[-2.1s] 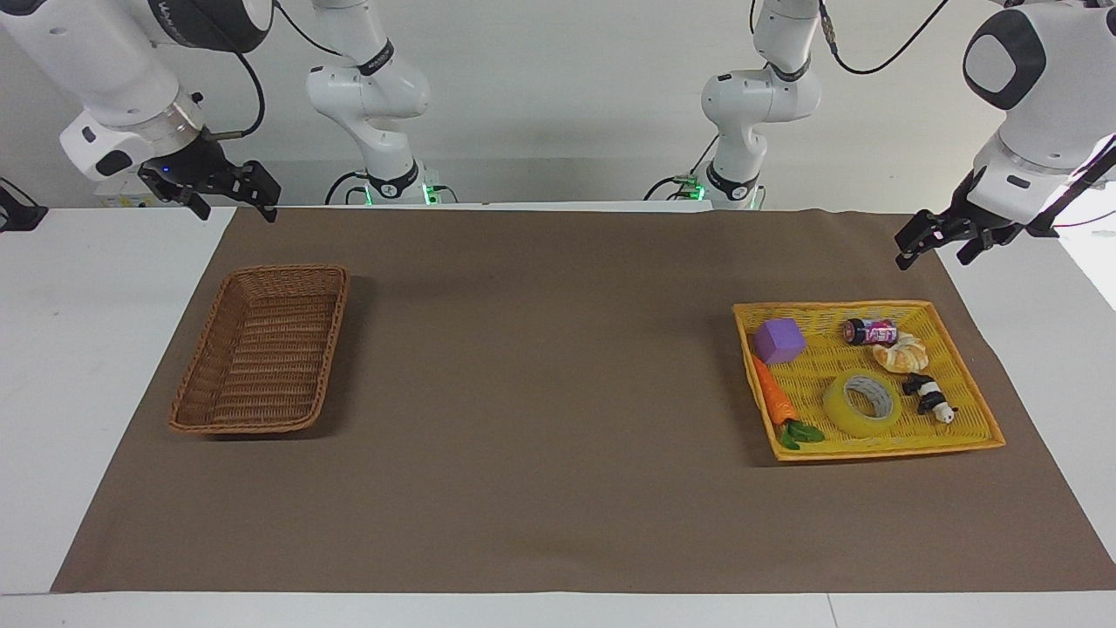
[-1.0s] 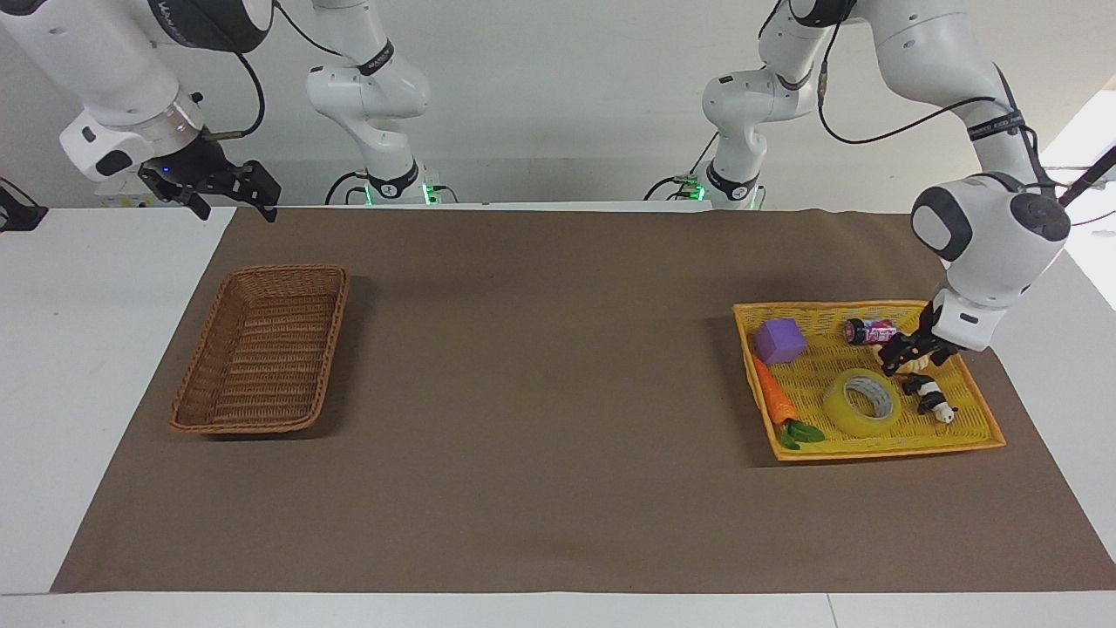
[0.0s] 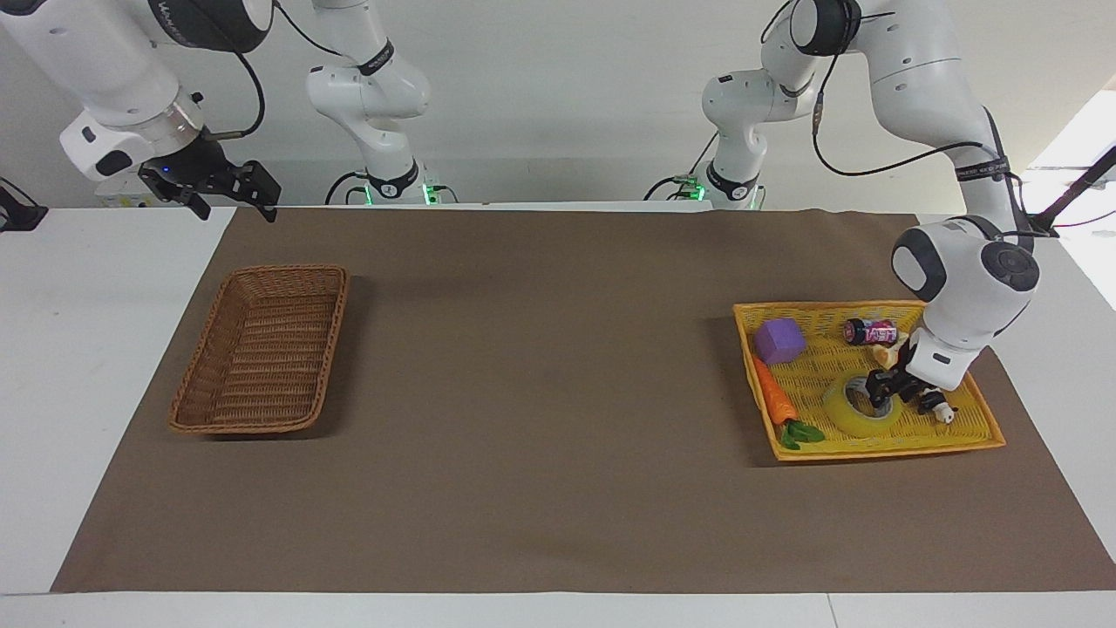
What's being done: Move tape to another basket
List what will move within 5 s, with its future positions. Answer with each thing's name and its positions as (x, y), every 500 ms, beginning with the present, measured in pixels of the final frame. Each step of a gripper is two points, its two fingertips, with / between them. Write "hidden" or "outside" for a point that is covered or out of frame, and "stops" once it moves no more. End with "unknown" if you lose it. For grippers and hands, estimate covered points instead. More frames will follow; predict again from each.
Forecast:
yellow tape roll: (861, 403) (861, 403) (862, 402) (854, 398) (704, 377) (645, 359) (640, 355) (623, 344) stops
robot's left gripper: (877, 404)/(905, 399) (874, 403)/(896, 399) (873, 404)/(884, 402) (873, 400)/(883, 397) (712, 381)/(723, 379) (662, 365)/(673, 363) (658, 361)/(669, 359) (634, 348)/(645, 346) stops
robot's right gripper: (209, 215)/(270, 217) (209, 215)/(270, 217) (209, 215)/(270, 217) (209, 215)/(270, 217) (209, 215)/(270, 217) (217, 208)/(277, 208) (379, 295)/(418, 273) (512, 360)/(538, 345) (564, 359)/(588, 349) (584, 351)/(609, 341) (587, 350)/(610, 341)

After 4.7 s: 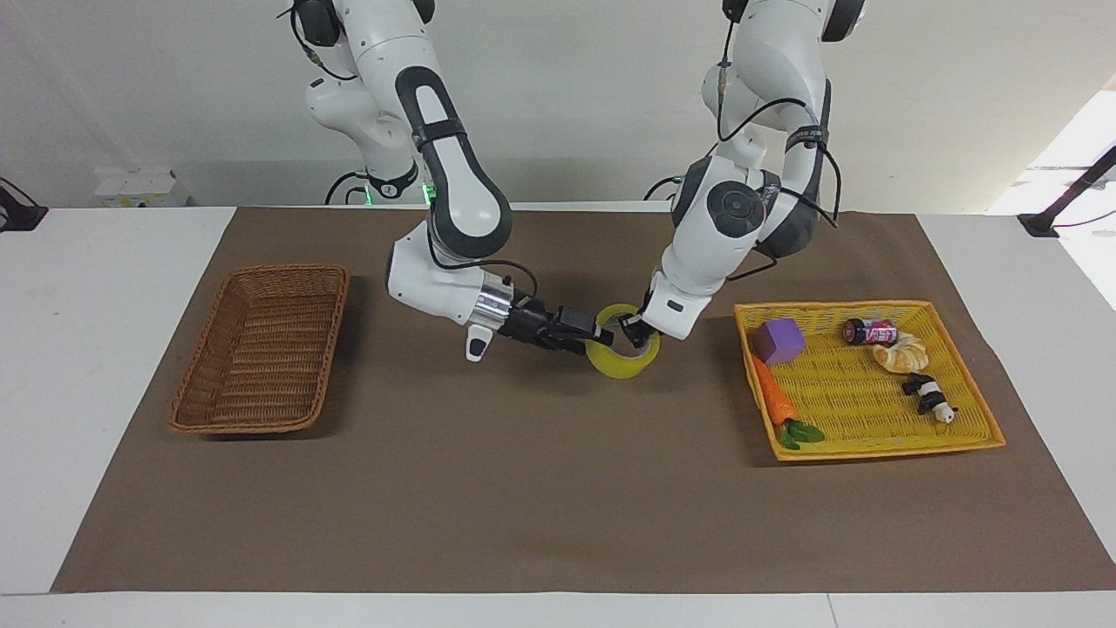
yellow tape roll: (623, 342) (624, 340) (622, 346) (617, 351) (531, 364) (377, 349) (266, 326) (285, 326) (279, 333) (273, 342) (272, 344)
robot's left gripper: (637, 345)/(648, 342) (637, 345)/(648, 342) (636, 344)/(648, 341) (660, 325)/(705, 313) (865, 291)/(905, 278) (936, 289)/(967, 271) (940, 262)/(982, 242) (929, 236)/(976, 217) stops
robot's right gripper: (585, 350)/(610, 340) (594, 349)/(610, 343) (594, 350)/(610, 343) (594, 350)/(609, 343) (526, 364)/(545, 354) (312, 349)/(325, 337) (241, 325)/(249, 312) (264, 325)/(273, 310) (257, 331)/(271, 316) (207, 352)/(250, 327) (195, 292)/(254, 279)

